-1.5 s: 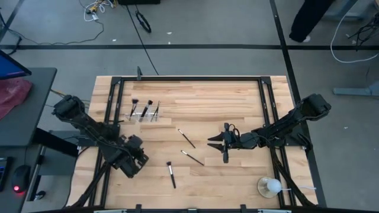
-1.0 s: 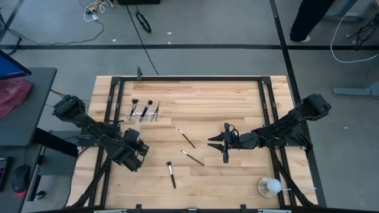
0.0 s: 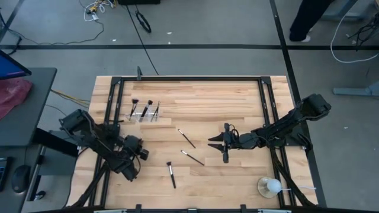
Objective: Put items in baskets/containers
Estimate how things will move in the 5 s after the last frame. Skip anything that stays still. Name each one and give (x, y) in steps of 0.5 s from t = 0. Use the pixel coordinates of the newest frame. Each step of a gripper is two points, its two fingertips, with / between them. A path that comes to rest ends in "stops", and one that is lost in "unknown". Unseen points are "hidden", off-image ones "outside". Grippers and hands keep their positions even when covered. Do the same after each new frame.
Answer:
thin black makeup brush: hidden hidden (161, 146) (172, 148) (190, 151) (194, 151) (198, 148) (204, 146) (200, 144) (186, 134) (170, 118)
robot's left gripper: (139, 142)/(141, 144) (142, 144)/(142, 145) (160, 147)/(160, 147) (184, 145)/(184, 145) (200, 151)/(200, 151) (202, 150)/(202, 151) (200, 145)/(201, 150) (202, 143)/(202, 148) (202, 144)/(202, 145) (192, 136)/(192, 137) (174, 115)/(174, 116)
robot's right gripper: (208, 144)/(208, 140) (208, 144)/(208, 140) (208, 144)/(208, 140) (207, 147)/(208, 143) (204, 152)/(203, 144) (206, 152)/(205, 148) (204, 146)/(204, 146) (200, 146)/(200, 146) (201, 146)/(201, 144) (212, 148)/(212, 143) (217, 147)/(217, 142)

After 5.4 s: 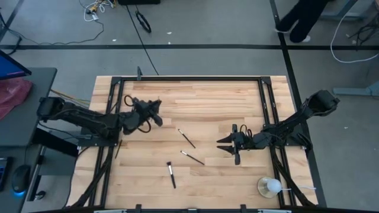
thin black makeup brush: (157, 105) (155, 109) (155, 112) stops
robot's left gripper: (161, 101)/(162, 101) (155, 104)/(156, 104) (154, 107)/(155, 107) (154, 106)/(157, 108) (171, 126)/(172, 129) (173, 145)/(176, 148) (165, 159)/(170, 162) (168, 167)/(174, 170) (166, 160)/(168, 161) (158, 148)/(164, 152) (156, 153)/(161, 156)

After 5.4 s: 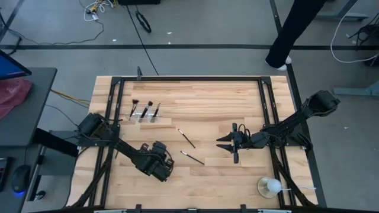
wide makeup brush with silver ferrule: hidden hidden (187, 127) (171, 116) (154, 105) (153, 107) (153, 108) (153, 111) (155, 119) (160, 122) (154, 109)
robot's left gripper: (158, 156)/(160, 157) (168, 145)/(169, 146) (191, 128)/(192, 128) (169, 110)/(169, 110) (157, 105)/(157, 105) (155, 108)/(155, 108) (152, 107)/(152, 107) (156, 114)/(156, 114) (153, 121)/(153, 121) (161, 120)/(161, 120) (152, 103)/(152, 103)

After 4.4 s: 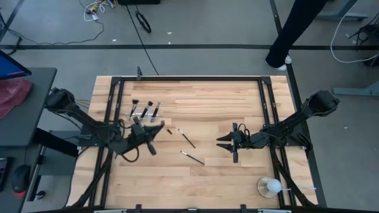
wide makeup brush with silver ferrule: (162, 125) (156, 112) (152, 106) (154, 111) (155, 113) hidden (155, 112) stops
robot's left gripper: (163, 127)/(163, 127) (154, 107)/(154, 107) (154, 104)/(154, 104) (154, 108)/(154, 108) (154, 108)/(155, 109) (152, 115)/(155, 117) (129, 140)/(130, 141) (123, 143)/(123, 143) (117, 141)/(117, 141) (117, 145)/(117, 145) (117, 156)/(117, 156)

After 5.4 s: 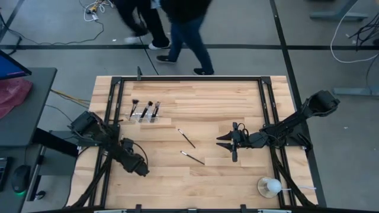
slim makeup brush with pale tip: (120, 146) (120, 146) (127, 146) (134, 143) (140, 138) (139, 138) (142, 141) (147, 143) (153, 144) (159, 146) (165, 145)
robot's left gripper: (114, 153)/(114, 153) (116, 152)/(116, 152) (127, 151)/(127, 151) (128, 145)/(135, 145) (132, 135)/(142, 136) (137, 136)/(145, 137) (142, 142)/(143, 143) (153, 149)/(154, 150) (162, 148)/(162, 148) (162, 146)/(165, 148) (162, 141)/(164, 144)

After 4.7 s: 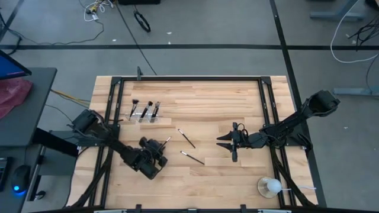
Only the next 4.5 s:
slim makeup brush with pale tip: (162, 146) (168, 145) (174, 143) (187, 143) (196, 146) (198, 146) (202, 144) (205, 143) (202, 143) (178, 128)
robot's left gripper: (162, 144)/(165, 147) (162, 143)/(163, 143) (173, 145)/(174, 145) (192, 141)/(192, 142) (203, 146)/(203, 146) (202, 146)/(203, 147) (198, 143)/(200, 149) (206, 141)/(207, 146) (204, 143)/(205, 143) (186, 130)/(186, 130)
robot's right gripper: (216, 143)/(217, 139) (216, 143)/(217, 139) (216, 143)/(217, 139) (212, 146)/(213, 141) (204, 149)/(203, 142) (203, 148)/(203, 147) (205, 143)/(205, 143) (203, 144)/(203, 143) (204, 144)/(204, 141) (209, 148)/(209, 142)

